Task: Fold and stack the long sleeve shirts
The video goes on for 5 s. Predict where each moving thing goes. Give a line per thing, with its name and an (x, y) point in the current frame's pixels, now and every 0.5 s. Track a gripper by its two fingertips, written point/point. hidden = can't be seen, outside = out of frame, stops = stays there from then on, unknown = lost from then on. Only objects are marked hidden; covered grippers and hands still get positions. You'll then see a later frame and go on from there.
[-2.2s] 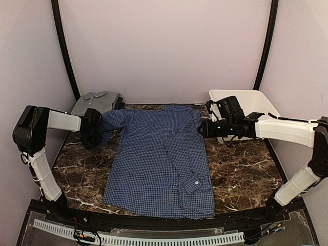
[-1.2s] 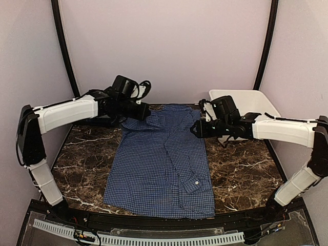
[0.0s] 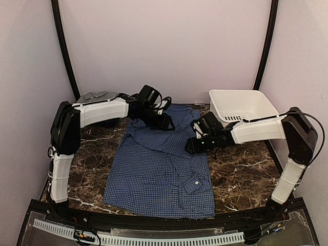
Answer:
blue checked long sleeve shirt: (161, 165) (161, 165) (161, 165) (161, 165) (161, 165) (161, 165) (161, 165) (161, 164) (162, 163) (169, 160) (175, 160)
robot's left gripper: (166, 128)/(174, 129) (149, 132)/(157, 131) (144, 131)/(152, 130) (141, 129)/(149, 127) (132, 138)/(141, 136) (108, 166)/(117, 164) (99, 193)/(107, 191) (103, 200)/(107, 198) (106, 193)/(106, 193) (139, 175)/(139, 175) (164, 184)/(164, 184)
robot's right gripper: (185, 149)/(196, 148) (182, 155)/(192, 150) (181, 156)/(190, 150) (181, 158)/(190, 153) (184, 152)/(185, 151) (179, 134)/(179, 134) (174, 123)/(174, 123) (171, 112)/(171, 112) (167, 98)/(167, 98) (180, 79)/(180, 79) (203, 73)/(203, 73)

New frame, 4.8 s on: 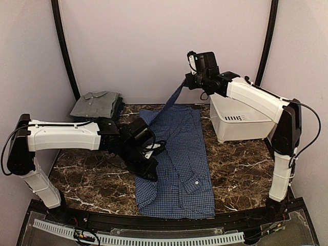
robot's left gripper: (156, 180)/(156, 180) (167, 187)/(168, 187) (169, 191)/(169, 191) (171, 191)/(172, 191) (174, 194)/(174, 194) (175, 197)/(176, 197) (178, 195)/(182, 196) (153, 147)/(157, 145) (137, 151)/(143, 147) stops
robot's right gripper: (193, 76)/(193, 76) (207, 73)/(207, 73) (213, 75)/(213, 75) (215, 77)/(215, 77) (217, 77)/(217, 77) (215, 78)/(215, 78) (211, 87)/(211, 87) (181, 110)/(181, 110) (168, 157)/(174, 148) (171, 153)/(179, 151) (172, 162)/(181, 164)

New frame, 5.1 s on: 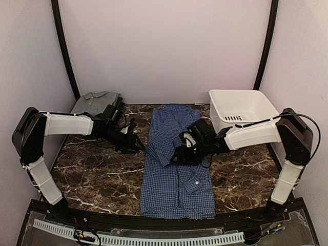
robot's left gripper: (139, 152)/(145, 149) (139, 152)/(145, 149) (139, 152)/(145, 149) (139, 148)/(145, 145) (136, 154)/(142, 151) (144, 168)/(150, 166) (147, 179)/(153, 178) (147, 185)/(153, 183) (151, 186)/(151, 186) (150, 187)/(150, 187) (145, 190)/(150, 190)
robot's right gripper: (171, 161)/(180, 163) (173, 162)/(176, 162) (182, 134)/(182, 134) (166, 142)/(166, 142) (161, 183)/(165, 174) (172, 174)/(179, 168) (185, 172)/(192, 169) (187, 173)/(194, 171) (188, 172)/(195, 169) stops

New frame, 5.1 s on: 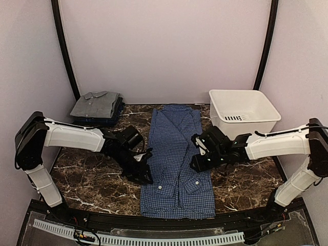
blue checked long sleeve shirt: (177, 164) (177, 164) (177, 164) (177, 164) (171, 161) (163, 155) stops
robot's left gripper: (146, 184)/(152, 183) (140, 137)/(146, 135) (148, 128)/(154, 126) (152, 128)/(152, 128) (142, 124)/(142, 124) (139, 122)/(139, 121) (138, 120)/(140, 120) (139, 108)/(142, 107) (153, 106)/(155, 104) (153, 112)/(155, 109) (152, 106)/(155, 103)
robot's right gripper: (191, 165)/(197, 163) (173, 132)/(177, 132) (172, 130)/(174, 130) (173, 131)/(176, 131) (170, 126)/(173, 125) (166, 131)/(169, 131) (168, 134)/(171, 134) (168, 130)/(171, 129) (170, 120)/(173, 120) (173, 124)/(176, 124) (178, 125)/(185, 125)

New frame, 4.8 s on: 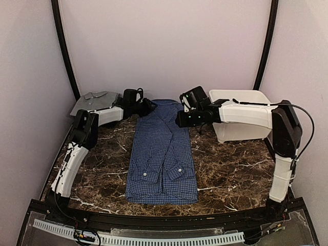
robot's left gripper: (155, 109)/(158, 106) (143, 118)/(146, 116) (134, 169)/(135, 168) (128, 193)/(129, 193) (125, 191)/(129, 189) (124, 177)/(129, 174) (126, 178)/(132, 175) (130, 180)/(135, 178) (134, 185)/(134, 184) (133, 185)/(133, 185) (135, 168)/(135, 168)
robot's right gripper: (176, 122)/(181, 122) (185, 143)/(191, 143) (186, 179)/(190, 179) (190, 193)/(195, 193) (192, 193)/(197, 193) (192, 179)/(198, 181) (191, 175)/(197, 178) (190, 176)/(194, 178) (193, 179)/(193, 179) (194, 180)/(194, 180) (188, 164)/(188, 164)

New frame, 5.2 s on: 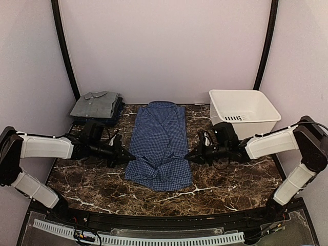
blue checked long sleeve shirt: (159, 148) (159, 134) stops
robot's left gripper: (134, 159)/(135, 159) (141, 142)/(141, 141) (136, 151)/(136, 151) (133, 151)/(136, 145) (125, 144)/(133, 136) (133, 160)/(139, 158) (133, 165)/(140, 163) (140, 155)/(141, 155) (139, 137)/(140, 137) (135, 133)/(139, 131) (126, 122)/(133, 118)
robot's right gripper: (185, 157)/(185, 157) (179, 141)/(179, 141) (184, 148)/(184, 148) (182, 142)/(186, 145) (181, 137)/(190, 139) (176, 156)/(183, 154) (180, 163)/(188, 160) (179, 152)/(181, 151) (182, 135)/(182, 135) (179, 119)/(184, 119) (168, 123)/(174, 123)

